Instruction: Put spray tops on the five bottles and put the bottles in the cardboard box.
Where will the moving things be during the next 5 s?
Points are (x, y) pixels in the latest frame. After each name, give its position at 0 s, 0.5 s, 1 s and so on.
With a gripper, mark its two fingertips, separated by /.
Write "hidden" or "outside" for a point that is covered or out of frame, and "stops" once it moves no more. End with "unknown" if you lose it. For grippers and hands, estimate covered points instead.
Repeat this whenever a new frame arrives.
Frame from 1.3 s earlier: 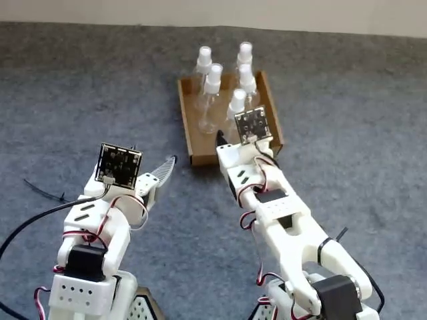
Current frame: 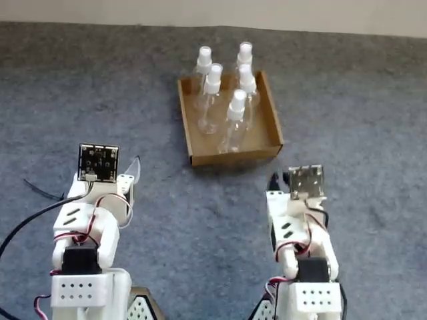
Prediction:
left gripper: (99, 159)/(138, 157) (103, 178)/(139, 178) (104, 199)/(137, 199) (104, 202)/(136, 202) stops
right gripper: (275, 173)/(286, 173) (275, 198)/(284, 197) (274, 224)/(283, 223) stops

